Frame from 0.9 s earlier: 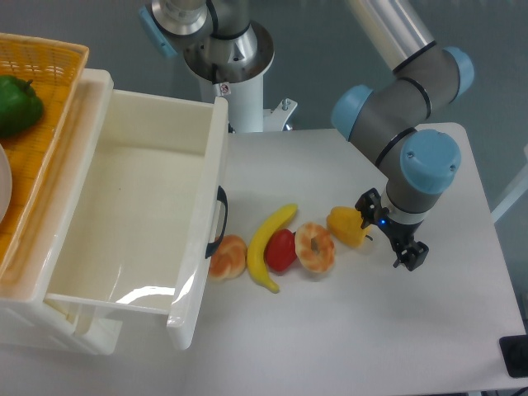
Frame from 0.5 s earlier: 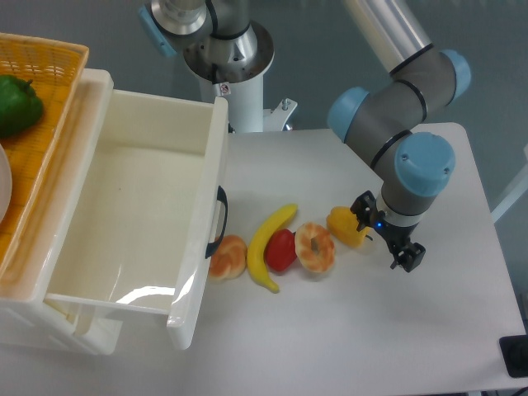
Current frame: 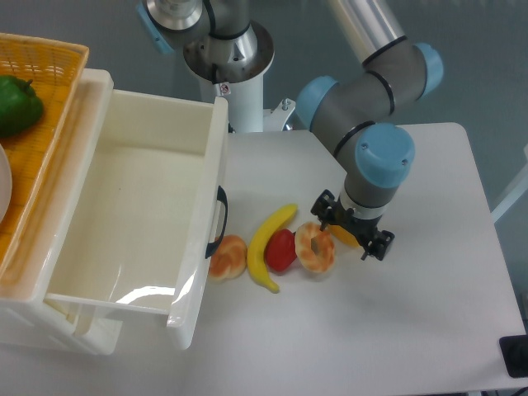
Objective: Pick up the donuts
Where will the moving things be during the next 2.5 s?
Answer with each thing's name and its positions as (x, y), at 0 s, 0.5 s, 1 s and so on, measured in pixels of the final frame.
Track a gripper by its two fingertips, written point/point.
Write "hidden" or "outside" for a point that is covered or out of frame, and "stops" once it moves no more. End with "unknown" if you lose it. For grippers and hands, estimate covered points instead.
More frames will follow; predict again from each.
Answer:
glazed ring donut: (314, 247) (314, 247) (316, 251) (328, 255) (347, 259) (366, 264)
gripper: (364, 253)/(325, 227) (337, 252)/(300, 227) (324, 256)/(292, 233) (318, 252)/(318, 252) (331, 253)/(331, 253) (359, 255)/(359, 255)

